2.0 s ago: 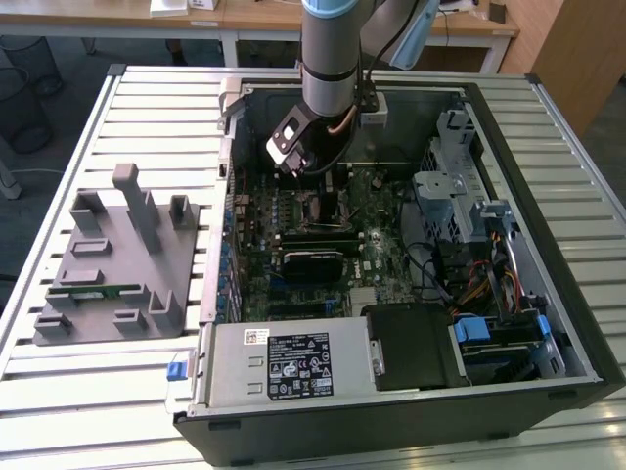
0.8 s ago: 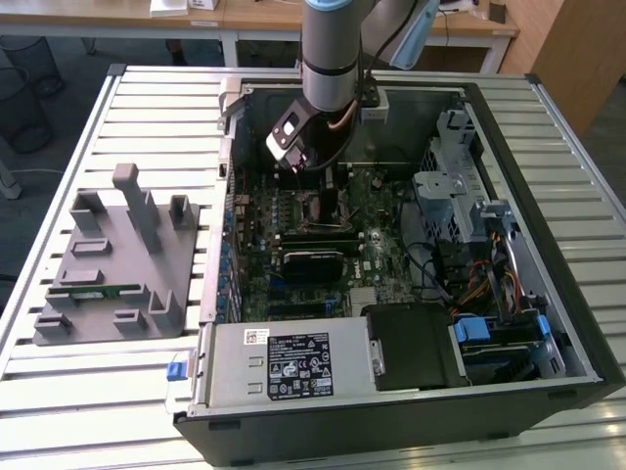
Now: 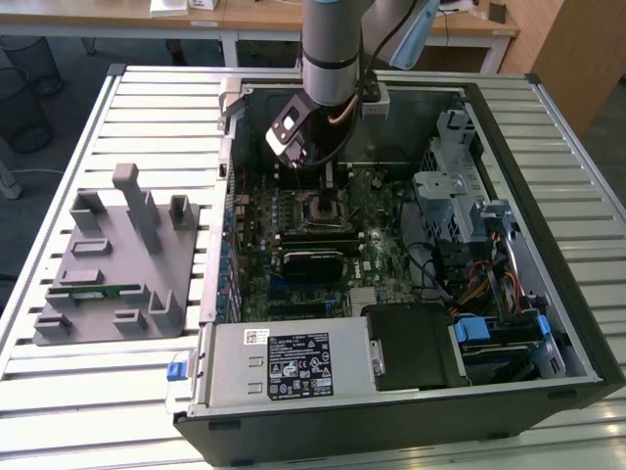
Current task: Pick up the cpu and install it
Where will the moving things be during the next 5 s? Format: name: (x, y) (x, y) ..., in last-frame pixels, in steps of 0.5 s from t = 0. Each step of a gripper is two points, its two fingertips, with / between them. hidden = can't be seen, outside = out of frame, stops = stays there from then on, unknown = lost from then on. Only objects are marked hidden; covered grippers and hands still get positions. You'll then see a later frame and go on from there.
robot gripper: (324, 208)/(323, 193) (324, 203)/(323, 194) (324, 200)/(323, 194) (324, 199)/(323, 193) (324, 198)/(323, 192) (324, 197)/(323, 191) (324, 196)/(323, 190) (324, 195)/(323, 189) (324, 193)/(323, 187) (324, 189)/(323, 184) (325, 186)/(324, 180)

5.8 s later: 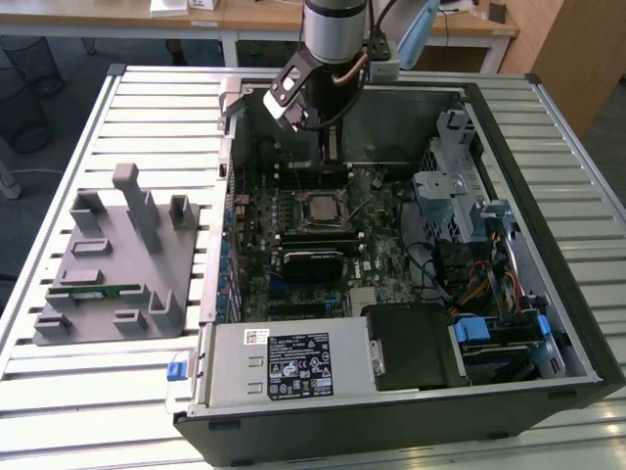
robot gripper: (326, 181)/(325, 175) (333, 182)/(332, 176) (343, 182)/(342, 176) (344, 178)/(343, 172) (348, 176)/(347, 171) (355, 177)/(354, 171) (362, 177)/(361, 171) (368, 177)/(367, 171) (372, 178)/(371, 172) (375, 178)/(374, 173) (378, 179)/(377, 173)

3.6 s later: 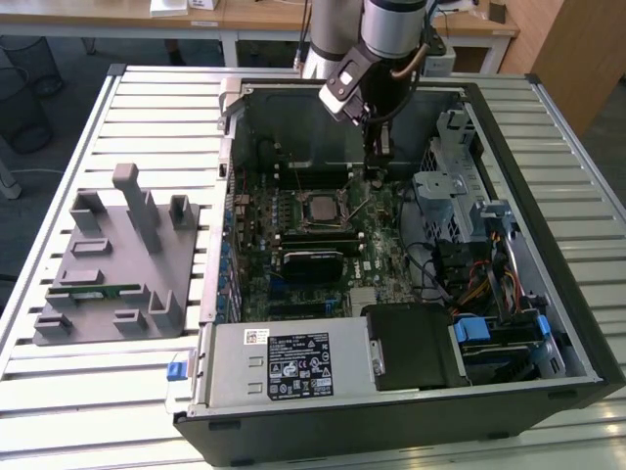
robot gripper: (370, 177)/(369, 171) (373, 178)/(372, 172) (376, 179)/(375, 173) (379, 179)/(378, 173) (382, 180)/(381, 174) (382, 182)/(381, 176) (382, 183)/(381, 178) (379, 185)/(378, 179) (376, 186)/(375, 180) (372, 187)/(371, 181) (369, 187)/(368, 182)

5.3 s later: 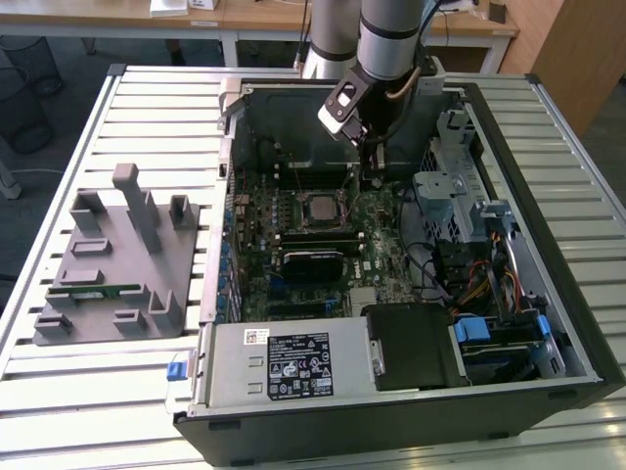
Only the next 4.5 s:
metal CPU socket retention plate: (348, 195) (347, 194) (345, 194) (343, 194) (342, 194) (340, 194) (330, 202) (324, 208) stops
robot gripper: (367, 188)/(366, 182) (364, 190)/(363, 184) (362, 191)/(361, 185) (360, 193)/(359, 187) (357, 194)/(356, 188) (354, 195)/(353, 189) (350, 196)/(349, 191) (344, 198)/(343, 192) (337, 200)/(336, 194) (328, 201)/(327, 195)

